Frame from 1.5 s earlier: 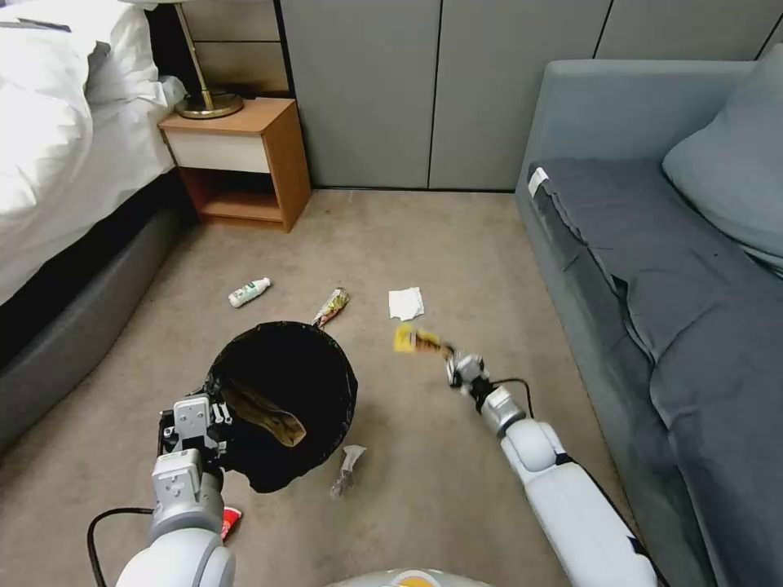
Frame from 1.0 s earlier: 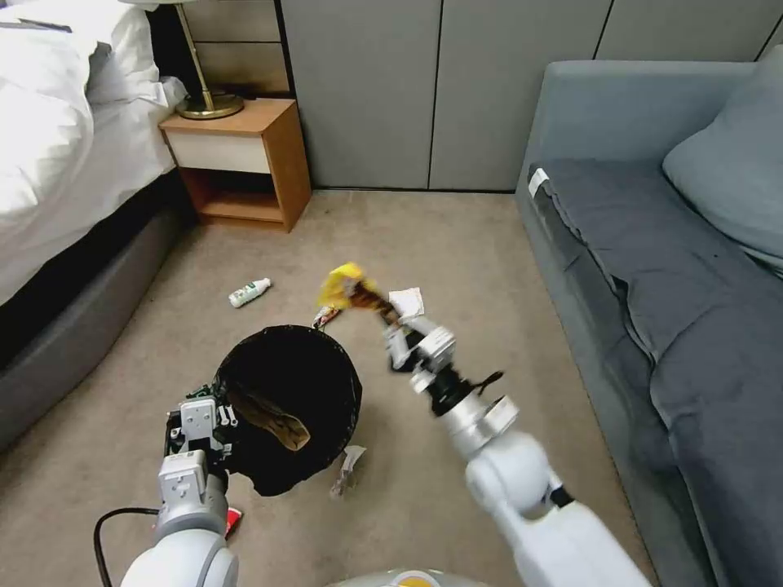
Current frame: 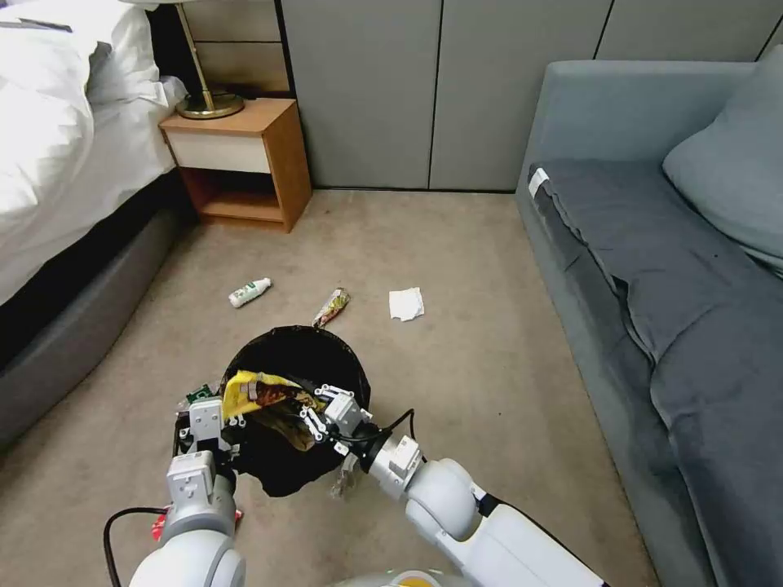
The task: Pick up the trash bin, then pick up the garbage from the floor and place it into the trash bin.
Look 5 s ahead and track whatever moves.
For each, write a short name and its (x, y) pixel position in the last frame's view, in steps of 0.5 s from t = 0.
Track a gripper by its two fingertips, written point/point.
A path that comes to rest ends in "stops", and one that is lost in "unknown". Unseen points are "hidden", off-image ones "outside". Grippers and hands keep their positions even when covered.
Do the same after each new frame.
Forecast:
black lined trash bin: (295, 410) (294, 412) (292, 413) (297, 413) (298, 415) (296, 413) (285, 410) (271, 405) (261, 401) (266, 402) (269, 404)
yellow and brown snack bag: (269, 396) (273, 408) (278, 419) (302, 405) (296, 416) (295, 418) (285, 418) (273, 416) (265, 412) (271, 413) (273, 415)
white and clear plastic wrapper: (349, 470) (349, 470) (349, 470) (349, 470) (349, 470) (349, 470) (349, 470) (349, 470) (350, 469) (355, 467) (386, 462)
white paper tissue: (406, 303) (406, 303) (406, 303) (406, 303) (406, 303) (406, 303) (406, 303) (406, 303) (408, 303) (417, 304) (460, 309)
multicolored narrow snack wrapper: (330, 308) (330, 308) (330, 308) (330, 308) (330, 308) (330, 308) (330, 308) (330, 308) (332, 308) (341, 308) (383, 305)
crushed red paper cup: (199, 526) (199, 526) (199, 526) (199, 526) (199, 526) (199, 526) (199, 526) (199, 526) (201, 524) (209, 517) (245, 489)
robot's left gripper: (224, 387)/(226, 387) (223, 388)/(225, 387) (224, 390)/(226, 390) (224, 389)/(227, 388) (227, 388)/(229, 388) (225, 385)/(228, 385) (219, 387)/(221, 387) (194, 382)/(197, 381) (189, 385)/(192, 384) (194, 385)/(197, 384) (196, 384)/(199, 384)
robot's right gripper: (287, 380)/(282, 385) (308, 361)/(277, 394) (323, 350)/(278, 398) (347, 350)/(303, 385) (369, 368)/(326, 394) (379, 347)/(335, 377) (418, 309)/(363, 344) (464, 328)/(408, 353) (473, 348)/(420, 370) (476, 345)/(423, 366) (481, 341)/(428, 362)

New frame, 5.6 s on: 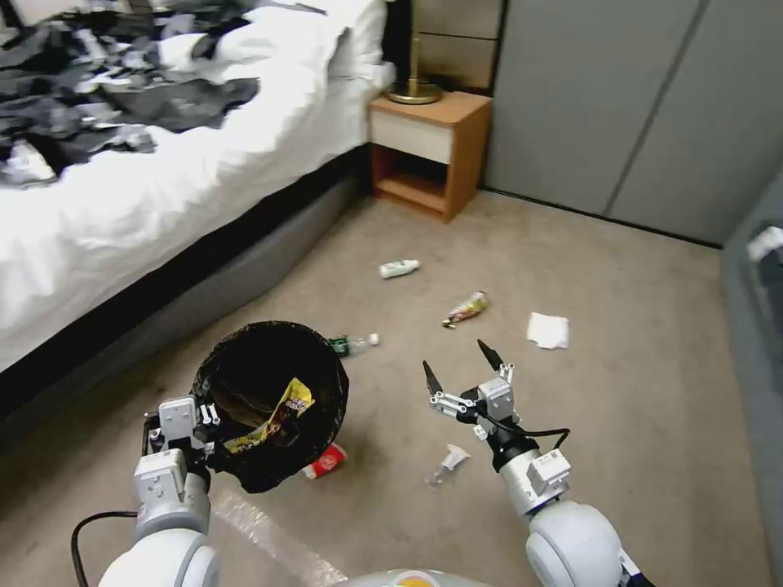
black lined trash bin: (270, 405) (272, 405) (272, 405) (274, 407) (276, 411) (275, 412) (276, 411) (276, 408) (286, 419) (293, 424) (296, 425)
yellow and brown snack bag: (274, 416) (275, 416) (274, 416) (276, 417) (279, 421) (278, 422) (279, 421) (279, 418) (287, 429) (293, 433) (297, 434)
white and clear plastic wrapper: (448, 465) (467, 470) (467, 470) (467, 470) (467, 470) (467, 470) (472, 463) (480, 449) (460, 347) (383, 319) (336, 356)
white paper tissue: (548, 330) (580, 342) stops
multicolored narrow snack wrapper: (466, 309) (497, 316) stops
crushed red paper cup: (308, 452) (332, 445) stops
robot's left gripper: (197, 386)/(200, 386) (198, 385)/(200, 385) (197, 385)/(200, 385) (201, 386)/(204, 386) (204, 390)/(206, 390) (203, 391)/(206, 390) (204, 389)/(207, 389) (204, 388)/(207, 388) (218, 398)/(221, 398) (224, 399)/(226, 399) (232, 400)/(235, 400)
robot's right gripper: (478, 343)/(426, 364) (475, 374)/(427, 385) (488, 436)/(444, 440) (500, 473)/(457, 475) (493, 468)/(451, 467) (477, 463)/(452, 462) (471, 458)/(467, 458) (475, 443)/(475, 443) (483, 288)/(483, 289) (361, 340)/(361, 340) (325, 355)/(325, 355)

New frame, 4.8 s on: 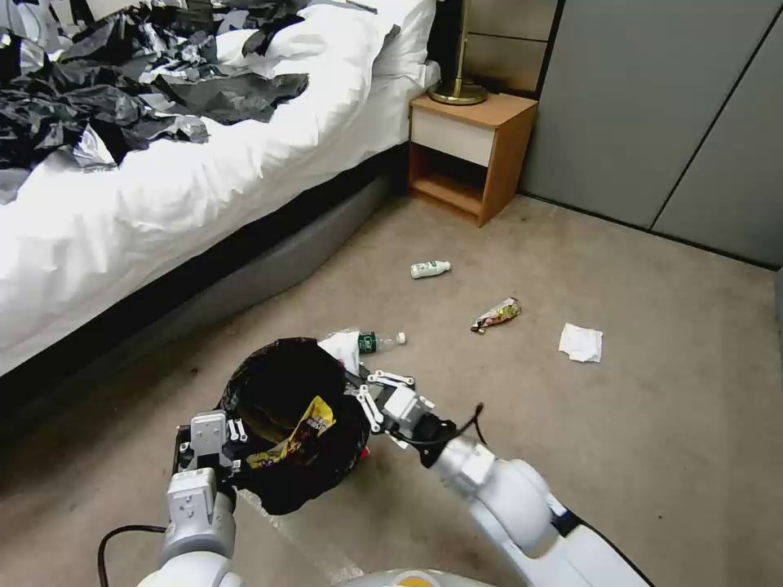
black lined trash bin: (294, 424) (300, 425) (304, 425) (307, 423) (308, 421) (307, 421) (305, 423) (306, 423) (307, 421) stops
white and clear plastic wrapper: (344, 355) (323, 358) (313, 374) (317, 412) (322, 427) (323, 427) (320, 429) (318, 429) (320, 426) stops
white paper tissue: (580, 342) (580, 342) (580, 342) (580, 342) (580, 342) (580, 342) (568, 338) (520, 323) (459, 309) (444, 307) (445, 316)
multicolored narrow snack wrapper: (497, 316) (497, 316) (497, 316) (497, 316) (497, 316) (497, 316) (486, 313) (440, 307) (382, 305) (368, 306) (368, 314)
crushed red paper cup: (332, 445) hidden hidden (343, 445) (343, 444) (344, 444) (340, 446) (339, 446) (339, 450) (341, 453) (341, 469)
robot's left gripper: (226, 400)/(229, 399) (239, 401)/(241, 401) (240, 398)/(243, 398) (242, 396)/(244, 396) stops
robot's right gripper: (333, 360)/(333, 360) (310, 361)/(310, 361) (315, 362)/(295, 385) (330, 359)/(288, 411) (406, 279)/(347, 319) (531, 313)/(467, 328) (541, 327)/(477, 337) (543, 323)/(478, 333) (546, 320)/(481, 330) (539, 326)/(475, 338) (540, 326)/(475, 338)

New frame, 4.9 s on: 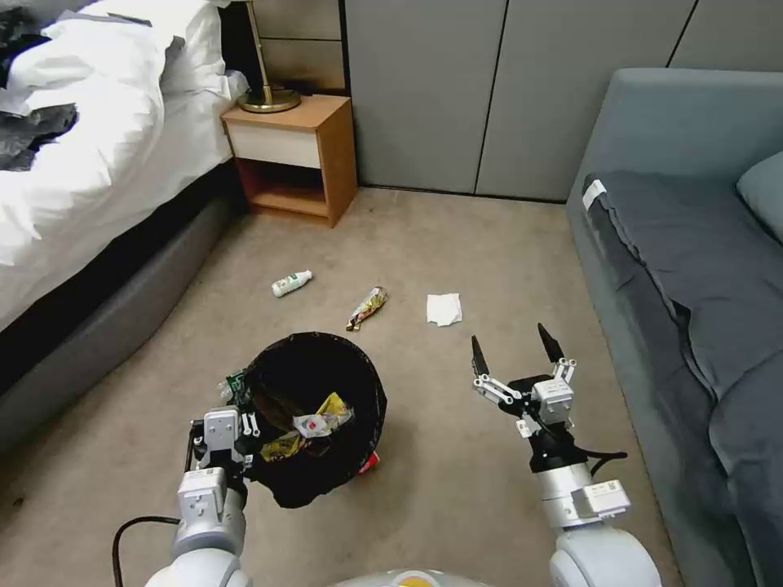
black lined trash bin: (311, 418) (308, 418) (308, 418) (308, 419) (308, 423) (303, 432) (302, 436) (300, 441) (298, 445) stops
yellow and brown snack bag: (306, 428) (305, 429) (305, 429) (305, 430) (305, 434) (298, 443) (296, 447) (294, 451) (291, 455) stops
white and clear plastic wrapper: (323, 422) (322, 423) (322, 423) (322, 423) (322, 428) (316, 437) (314, 441) (312, 445) (310, 449) stops
white paper tissue: (444, 309) (448, 341) (451, 374) stops
multicolored narrow snack wrapper: (368, 308) (365, 339) (365, 369) stops
crushed red paper cup: (341, 457) (340, 517) (325, 560) (321, 565) stops
robot's left gripper: (240, 391)/(243, 391) (239, 392)/(242, 391) (239, 392)/(242, 392) (239, 392)/(242, 392) (239, 396)/(242, 396) (234, 404)/(237, 404) (228, 411)/(231, 411) (228, 416)/(231, 416) stops
robot's right gripper: (539, 328)/(475, 340) (540, 326)/(476, 338) (541, 325)/(476, 338) (537, 322)/(471, 337) (510, 313)/(450, 329) (457, 332)/(412, 346) (466, 375)/(429, 387) (479, 391)/(443, 400) (474, 387)/(438, 397) (469, 372)/(435, 382) (458, 375)/(438, 381)

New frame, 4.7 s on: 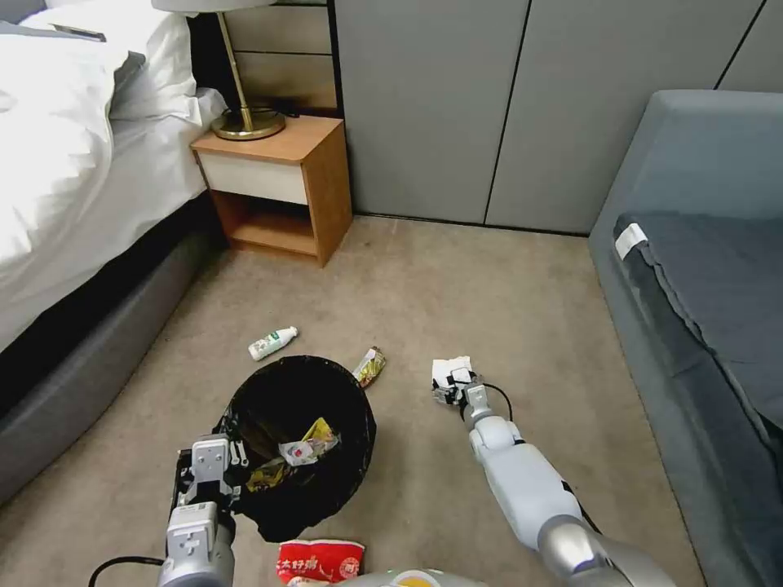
yellow and brown snack bag: (290, 455) (291, 458) (292, 461) (293, 460) (294, 455) (301, 453) (305, 449) (308, 444) stops
white and clear plastic wrapper: (308, 450) (309, 453) (309, 456) (310, 454) (312, 449) (318, 448) (322, 444) stops
white paper tissue: (453, 378) (452, 377) (452, 376) (449, 364) (444, 346) (364, 331) (295, 408) (292, 425) (292, 438) (293, 451) (293, 458)
robot's left gripper: (226, 417)/(229, 417) (226, 418)/(229, 417) (228, 422)/(231, 422) (228, 420)/(231, 420) (230, 415)/(233, 415) (239, 413)/(241, 413) (242, 409)/(244, 409) stops
robot's right gripper: (466, 371)/(434, 380) (455, 377)/(442, 381) (446, 384)/(446, 385) (451, 382)/(451, 382) (438, 343)/(438, 343) (342, 345)/(342, 345) (281, 419)/(281, 419) (287, 425)/(276, 440) (306, 399)/(271, 449) (326, 380)/(281, 444) (432, 287)/(370, 329)

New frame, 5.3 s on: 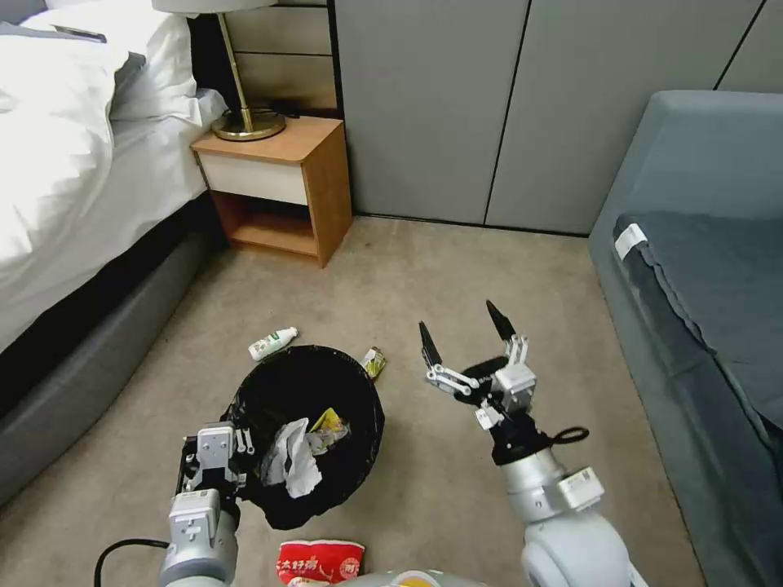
multicolored narrow snack wrapper: (365, 373) (365, 373) (383, 372) (433, 375) (471, 382) (471, 382) (471, 382) (471, 382) (469, 380) (470, 379) (481, 378)
crushed red paper cup: (321, 565) (321, 565) (334, 556) (369, 543) (396, 537) stops
robot's right gripper: (488, 306)/(423, 327) (488, 329)/(426, 349) (485, 324)/(423, 345) (484, 321)/(423, 343) (493, 317)/(431, 335) (508, 324)/(454, 332) (496, 354)/(454, 359) (487, 382)/(449, 381) (483, 377)/(448, 373) (484, 381)/(464, 379) (482, 383)/(482, 382)

